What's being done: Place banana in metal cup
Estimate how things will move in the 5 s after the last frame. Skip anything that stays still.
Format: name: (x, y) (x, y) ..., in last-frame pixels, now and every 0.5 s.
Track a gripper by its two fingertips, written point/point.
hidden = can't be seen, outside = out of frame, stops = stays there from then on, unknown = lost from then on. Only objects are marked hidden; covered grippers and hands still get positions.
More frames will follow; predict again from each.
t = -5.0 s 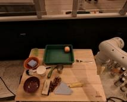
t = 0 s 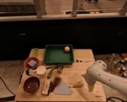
robot gripper: (90, 92)/(81, 75) (90, 92)/(81, 76) (90, 92)/(81, 76) (90, 91)/(80, 76) (90, 91)/(80, 76) (89, 91)/(80, 76) (89, 91)/(79, 76) (89, 91)/(79, 76) (89, 91)/(79, 77) stops

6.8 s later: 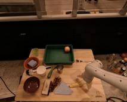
yellow banana: (77, 85) (77, 85) (76, 84) (76, 83) (76, 82) (75, 82) (75, 81) (74, 80) (73, 80) (72, 80) (71, 79)
robot gripper: (88, 90)/(77, 76) (82, 87)/(77, 80) (81, 86)/(76, 79) (81, 85)/(76, 79) (80, 84)/(76, 78) (79, 83)/(75, 78) (79, 82)/(75, 77) (78, 81)/(74, 77) (77, 81)/(73, 77) (75, 80)/(72, 76) (74, 80)/(70, 76)

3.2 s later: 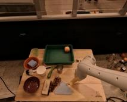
yellow banana: (75, 80) (74, 80) (73, 80) (72, 79) (71, 79) (70, 79) (68, 79) (67, 78) (66, 78) (65, 76) (64, 74)
robot gripper: (79, 81)/(75, 77) (77, 81)/(74, 77) (76, 81)/(73, 77) (75, 80)/(71, 76) (74, 80)/(70, 76) (73, 79)/(69, 76) (71, 79)/(67, 76) (70, 78)/(66, 75) (69, 78)/(65, 75) (68, 76)/(64, 73) (67, 73)/(63, 71)

